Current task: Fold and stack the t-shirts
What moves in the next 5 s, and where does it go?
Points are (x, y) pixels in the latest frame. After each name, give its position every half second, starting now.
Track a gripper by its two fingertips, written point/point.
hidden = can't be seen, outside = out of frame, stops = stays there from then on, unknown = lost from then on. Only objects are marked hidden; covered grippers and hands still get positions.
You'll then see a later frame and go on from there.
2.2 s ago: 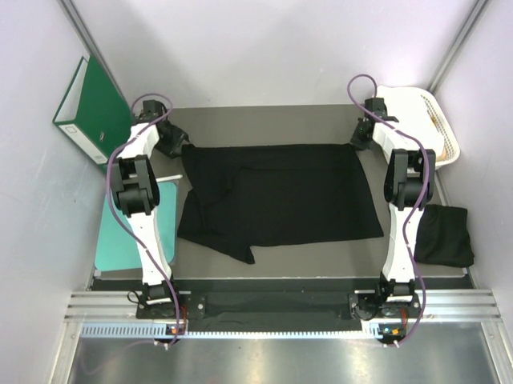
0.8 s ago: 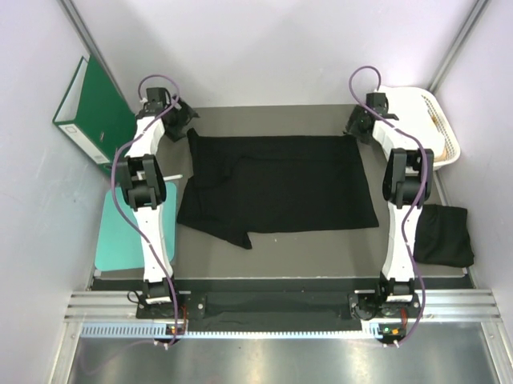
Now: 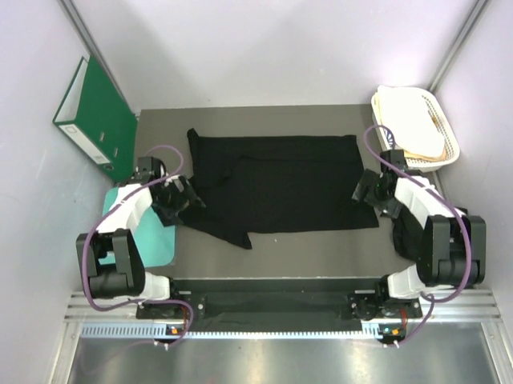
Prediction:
black t-shirt: (273, 186) (273, 186) (274, 186) (275, 182) (277, 177) (277, 177) (277, 177) (277, 176) (278, 172) stops
robot's left gripper: (183, 221)/(203, 205) (181, 232)/(203, 216) (186, 235)/(204, 221) (196, 213)/(196, 213) (208, 175)/(219, 161) (201, 186)/(215, 172) (217, 228)/(233, 217) (219, 213)/(219, 213) (217, 160)/(237, 150) (199, 175)/(221, 162) (205, 180)/(217, 171)
robot's right gripper: (356, 202)/(381, 214) (362, 223)/(379, 231) (366, 223)/(366, 223) (364, 223)/(364, 223) (362, 214)/(362, 214) (361, 213)/(361, 213) stops

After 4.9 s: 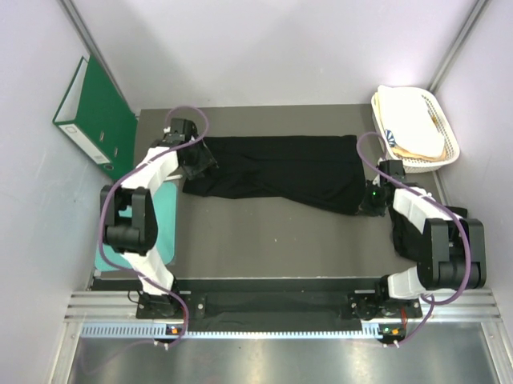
black t-shirt: (279, 170) (279, 170) (279, 170) (279, 170) (279, 170) (279, 170) (279, 170) (279, 170) (278, 173) (273, 191) (268, 202)
robot's left gripper: (204, 175)/(217, 166) (206, 177)/(217, 170) (213, 171)/(213, 171) (202, 170)/(212, 163) (206, 172)/(214, 167) (214, 171)/(219, 168) (220, 169)/(220, 169) (213, 155)/(213, 155) (208, 181)/(208, 181) (204, 241)/(204, 241) (189, 267)/(210, 246)
robot's right gripper: (358, 212)/(359, 212) (359, 212)/(359, 212) (359, 212)/(359, 213) (359, 212)/(359, 213) (359, 212)/(360, 213) (359, 212)/(360, 213) (359, 212)/(360, 212) (359, 212)/(359, 212) (361, 205)/(362, 206) (362, 212)/(363, 213) (359, 222)/(359, 223)

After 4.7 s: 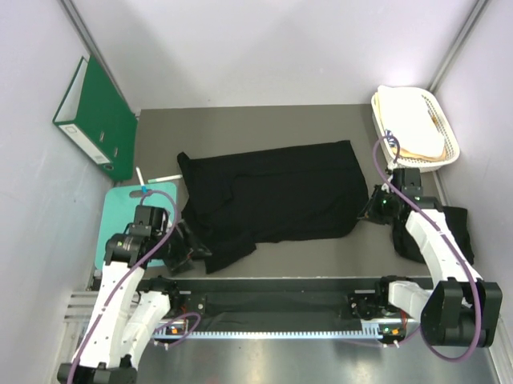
black t-shirt: (270, 200) (267, 203) (268, 204) (269, 204) (269, 204) (269, 204) (268, 204) (268, 200) (269, 189) (272, 184) (272, 184)
robot's left gripper: (194, 267)/(210, 252) (190, 258)/(211, 238) (187, 179)/(209, 165) (186, 162)/(207, 150) (182, 158)/(200, 149) (183, 164)/(196, 158) (189, 163)/(189, 163) (193, 155)/(193, 155) (210, 131)/(212, 130) (197, 115)/(214, 99) (189, 221)/(209, 202)
robot's right gripper: (361, 216)/(361, 217) (358, 222)/(359, 223) (359, 206)/(374, 214) (355, 180)/(368, 187) (352, 152)/(365, 159) (350, 154)/(360, 160) (342, 155)/(342, 155) (346, 150)/(346, 150) (361, 143)/(361, 143) (365, 125)/(388, 138) (376, 197)/(399, 214)

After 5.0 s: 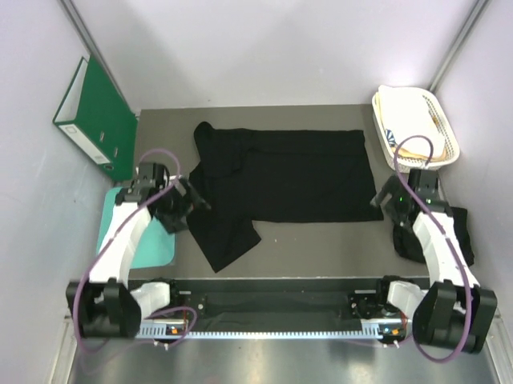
black t-shirt: (272, 184) (272, 184) (272, 184) (270, 182) (269, 180) (269, 180) (273, 179) (277, 172) (278, 165) (278, 161) (278, 159)
robot's left gripper: (189, 226)/(208, 206) (185, 264)/(207, 244) (186, 268)/(209, 251) (191, 266)/(216, 251) (206, 265)/(227, 255) (225, 265)/(225, 265) (215, 241)/(215, 241) (219, 193)/(219, 193) (217, 157)/(217, 157) (214, 149)/(214, 149) (214, 139)/(214, 139)
robot's right gripper: (375, 203)/(398, 220) (374, 214)/(394, 231) (374, 213)/(386, 224) (377, 210)/(377, 210) (379, 194)/(379, 194) (376, 194)/(376, 194) (371, 198)/(371, 198) (371, 184)/(371, 184) (366, 174)/(366, 174) (364, 162)/(365, 163) (364, 156)/(364, 156)

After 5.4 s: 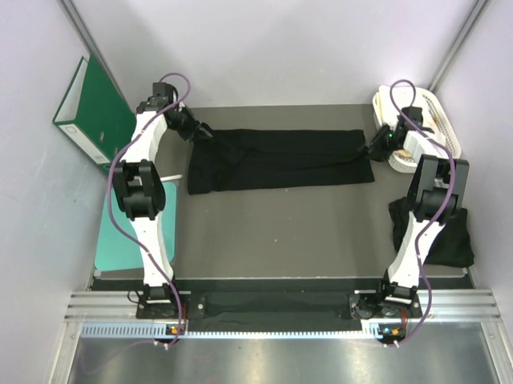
robot's left gripper: (210, 136)/(210, 136) (213, 133)/(213, 133) (205, 138)/(219, 120) (230, 147)/(230, 147) (233, 159)/(233, 159) (229, 155)/(229, 155) (231, 130)/(231, 130) (225, 145)/(225, 145) (229, 154)/(229, 154) (234, 155)/(234, 155) (234, 138)/(234, 138)
robot's right gripper: (360, 151)/(366, 157) (356, 147)/(374, 163) (354, 159)/(374, 174) (354, 164)/(373, 179) (354, 164)/(373, 179) (353, 164)/(372, 180) (353, 169)/(372, 184) (354, 166)/(374, 181) (353, 167)/(373, 181) (353, 167)/(372, 182) (354, 170)/(374, 185)

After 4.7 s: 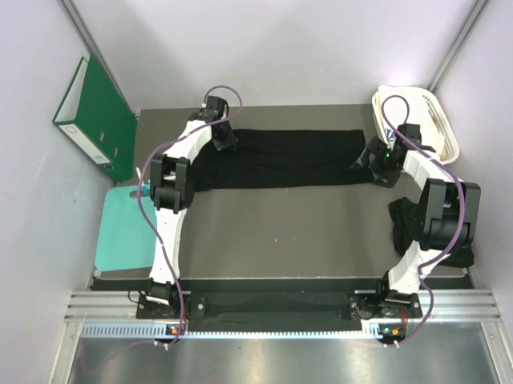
black t-shirt: (278, 158) (278, 158) (278, 158) (278, 158) (278, 162) (282, 170) (287, 179) (287, 179) (282, 180) (275, 181) (274, 181)
robot's left gripper: (234, 149)/(234, 149) (232, 133)/(232, 133) (215, 117)/(215, 117) (206, 138)/(215, 134) (198, 185)/(220, 175) (207, 203)/(229, 193) (209, 177)/(231, 169) (202, 188)/(225, 180) (188, 191)/(210, 181) stops
robot's right gripper: (353, 167)/(372, 182) (356, 169)/(377, 184) (357, 172)/(379, 186) (362, 172)/(363, 172) (360, 184)/(361, 184) (353, 221)/(354, 221) (344, 234)/(369, 248) (350, 193)/(376, 203) (355, 189)/(365, 192) (351, 196)/(358, 199) (348, 195)/(363, 202)

